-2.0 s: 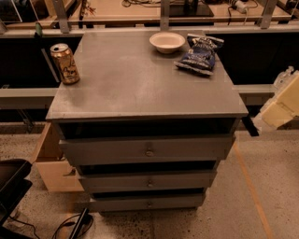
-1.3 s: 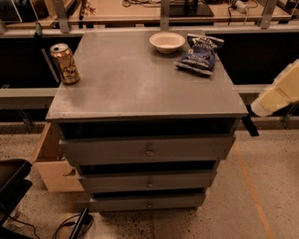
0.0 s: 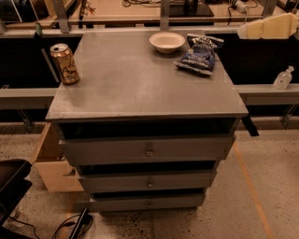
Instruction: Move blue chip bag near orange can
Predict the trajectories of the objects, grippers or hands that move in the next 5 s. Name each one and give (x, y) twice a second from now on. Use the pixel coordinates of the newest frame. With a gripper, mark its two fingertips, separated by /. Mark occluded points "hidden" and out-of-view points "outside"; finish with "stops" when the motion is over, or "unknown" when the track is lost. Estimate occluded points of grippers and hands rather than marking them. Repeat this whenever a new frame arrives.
blue chip bag: (199, 55) (199, 55) (199, 55) (199, 55) (199, 55) (199, 55) (198, 55) (196, 56) (193, 57) stops
white paper bowl: (167, 42) (167, 42) (167, 42) (167, 42) (167, 42) (167, 42) (167, 42) (165, 42) (163, 41) (160, 40) (158, 40)
robot gripper with yellow fingers: (241, 33)/(241, 31) (230, 32)/(230, 31) (216, 35)/(217, 32) (201, 38)/(202, 35) (191, 43)/(193, 39) (186, 48)/(188, 42) (182, 51)/(184, 44) (183, 54)/(184, 46) (184, 57)/(184, 48) (185, 56)/(185, 51) (185, 55)/(185, 52)

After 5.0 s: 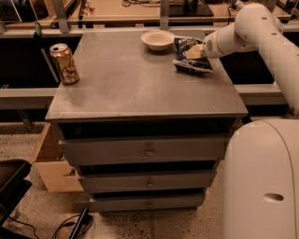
blue chip bag: (193, 55) (193, 55) (193, 55) (193, 55) (193, 55) (193, 55) (193, 55) (193, 55) (193, 55) (196, 47) (196, 44)
robot gripper with yellow fingers: (185, 55)/(185, 52) (185, 55)/(185, 52) (185, 55)/(185, 52) (185, 55)/(185, 52) (185, 55)/(185, 52) (185, 55)/(185, 52) (185, 55)/(185, 52) (186, 55)/(186, 52) (186, 55)/(186, 51) (189, 46)/(189, 43) (190, 43)/(189, 40)

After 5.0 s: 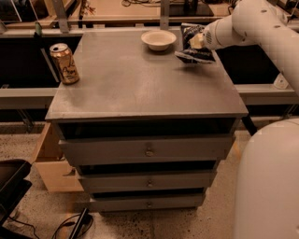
blue chip bag: (196, 44) (187, 33) (172, 28) (155, 27) (149, 27) (142, 31) (130, 39) (119, 49) (108, 57) (106, 60) (103, 63)
robot gripper with yellow fingers: (190, 43)/(189, 40) (181, 32)/(181, 29) (167, 27)/(167, 24) (150, 25)/(151, 23) (144, 25)/(145, 22) (137, 30)/(137, 27) (125, 39)/(127, 35) (114, 49)/(116, 46) (104, 56)/(105, 53) (100, 59)/(102, 55) (97, 61)/(98, 58)

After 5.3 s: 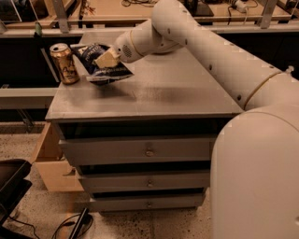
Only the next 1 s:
robot gripper with yellow fingers: (95, 63)/(96, 60) (92, 66)/(94, 59) (90, 69)/(92, 59)

